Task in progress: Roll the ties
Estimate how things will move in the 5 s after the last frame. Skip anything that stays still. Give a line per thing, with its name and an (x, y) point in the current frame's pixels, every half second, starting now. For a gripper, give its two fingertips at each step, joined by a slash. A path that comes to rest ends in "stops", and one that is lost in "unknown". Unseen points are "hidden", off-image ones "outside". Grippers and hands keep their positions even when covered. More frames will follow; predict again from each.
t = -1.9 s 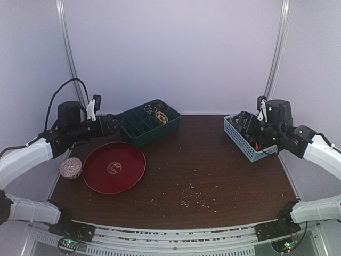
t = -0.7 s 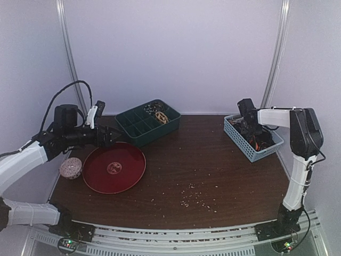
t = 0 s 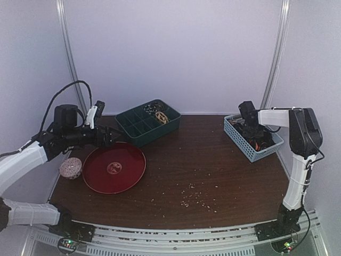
red and navy striped tie: (256, 144) (256, 144) (256, 144) (255, 134) (254, 135) (254, 137) (255, 135) (256, 123) (240, 119) (218, 140) (195, 161)
black tie: (259, 137) (259, 137) (259, 137) (269, 132) (267, 136) (266, 138) (265, 138) (262, 137) (227, 156) (225, 163) (223, 170)
left gripper: (123, 132)/(122, 134) (123, 132)/(122, 134) (123, 132)/(122, 134) (123, 132)/(122, 134) (121, 131)/(120, 133) (121, 132)/(120, 135) (122, 136)/(121, 138) (121, 132)/(120, 135) (124, 130)/(122, 133) (140, 138)/(138, 143) (156, 146)/(153, 154)
right gripper: (248, 138)/(256, 138) (249, 139)/(257, 139) (251, 139)/(257, 139) (259, 123)/(263, 124) (254, 124)/(261, 128) (252, 132)/(262, 136) (253, 136)/(260, 137) (258, 100)/(260, 104) (236, 84)/(238, 88) (210, 108)/(212, 112) (184, 131)/(186, 135)

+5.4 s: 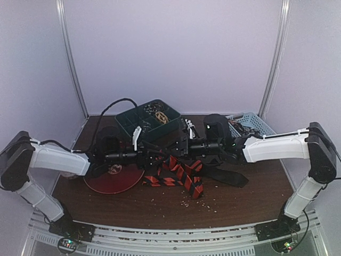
red and navy striped tie: (179, 176) (178, 175) (176, 172) (176, 170) (174, 170) (176, 167) (186, 160) (187, 165) (185, 164) (181, 160) (182, 164)
black tie: (222, 174) (222, 174) (223, 175) (218, 156) (218, 129) (235, 107) (258, 111) (259, 130) (259, 134) stops
left gripper: (167, 151)/(164, 161) (167, 152)/(165, 156) (163, 148)/(162, 151) (159, 147)/(158, 151) (158, 148)/(157, 152) (164, 145)/(163, 148) (181, 138)/(180, 141) (177, 145)/(176, 148) (174, 144)/(173, 147) (178, 138)/(177, 141) (179, 137)/(178, 140)
right gripper: (166, 148)/(167, 151) (183, 147)/(185, 151) (198, 166)/(201, 174) (211, 149)/(213, 156) (224, 119)/(225, 124) (240, 97)/(241, 102) (257, 106)/(260, 108) (248, 118)/(256, 124) (214, 139)/(220, 144) (197, 142)/(190, 152) (190, 150)/(188, 158)

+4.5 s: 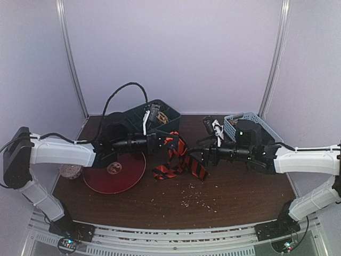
red and navy striped tie: (181, 160) (182, 165) (181, 153) (197, 157) (213, 161) (222, 165) (229, 167) (234, 166) (235, 166) (232, 169) (227, 175)
left gripper: (178, 137)/(177, 140) (179, 137)/(178, 140) (178, 127)/(177, 130) (177, 133)/(176, 136) (176, 139)/(175, 142) (173, 152)/(172, 155) (172, 168)/(170, 171) (182, 169)/(180, 172) (191, 168)/(189, 172) (183, 176)/(181, 180) (166, 188)/(164, 192)
right gripper: (197, 141)/(188, 153) (189, 151)/(188, 159) (194, 178)/(195, 181) (211, 161)/(212, 165) (228, 144)/(230, 147) (244, 138)/(247, 141) (256, 139)/(260, 142) (261, 137)/(264, 140) (263, 137)/(266, 141) (268, 140)/(271, 143) (273, 143)/(277, 146)

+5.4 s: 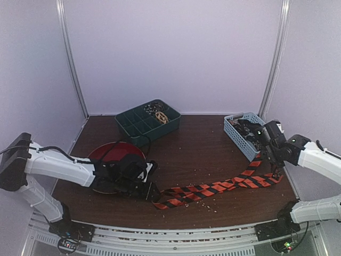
red and navy striped tie: (223, 186) (222, 187) (224, 186) (222, 186) (222, 186) (222, 186) (221, 185) (217, 180) (207, 180) (198, 183) (197, 183)
left gripper: (161, 196)/(158, 201) (165, 195)/(154, 202) (170, 200)/(158, 204) (170, 203)/(157, 207) (168, 205)/(156, 208) (165, 203)/(156, 206) (161, 198)/(154, 201) (149, 183)/(143, 187) (134, 176)/(129, 180) (126, 175)/(120, 180) (132, 169)/(122, 176)
right gripper: (261, 154)/(265, 156) (250, 159)/(254, 161) (250, 151)/(253, 154) (248, 162)/(253, 164) (256, 170)/(262, 175) (268, 170)/(274, 177) (271, 169)/(275, 175) (277, 168)/(281, 172) (282, 168)/(285, 171) (280, 168)/(285, 172) (272, 163)/(278, 171)

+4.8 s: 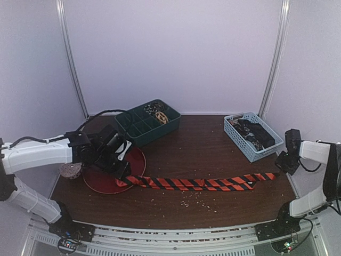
red and navy striped tie: (197, 183) (196, 184) (193, 184) (191, 184) (190, 183) (190, 183) (200, 182) (215, 183) (221, 182) (220, 182) (216, 183)
left gripper: (129, 173)/(120, 179) (135, 173)/(125, 179) (140, 180)/(128, 185) (140, 178)/(131, 182) (140, 174)/(134, 178) (142, 169)/(136, 173) (153, 172)/(148, 176) (170, 178)/(165, 182) (173, 180)/(168, 185) (171, 180)/(167, 185) (167, 183)/(161, 189)
right gripper: (275, 165)/(282, 172) (265, 162)/(270, 168) (254, 160)/(257, 164) (250, 160)/(253, 163) (250, 165)/(252, 168) (247, 179)/(250, 182) (256, 180)/(259, 184) (276, 170)/(279, 173) (289, 156)/(293, 158) (282, 148)/(286, 151) (271, 166)/(279, 170)

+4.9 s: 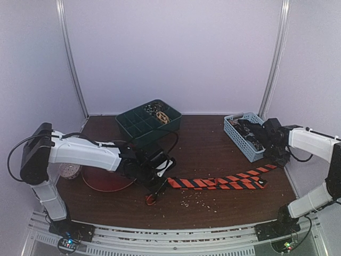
red and navy striped tie: (217, 183) (214, 183) (213, 184) (212, 188) (213, 190) (213, 190) (213, 190) stops
left gripper: (167, 183)/(162, 189) (164, 183)/(158, 189) (163, 183)/(157, 189) (164, 188)/(158, 193) (162, 202)/(155, 207) (158, 203)/(150, 204) (150, 201)/(141, 202) (155, 200)/(146, 200) (162, 204)/(154, 202) (164, 205)/(155, 204) (154, 201)/(148, 201)
right gripper: (274, 163)/(281, 166) (256, 179)/(266, 191) (257, 181)/(269, 192) (272, 176)/(281, 187) (273, 175)/(280, 185) (272, 172)/(279, 182) stops

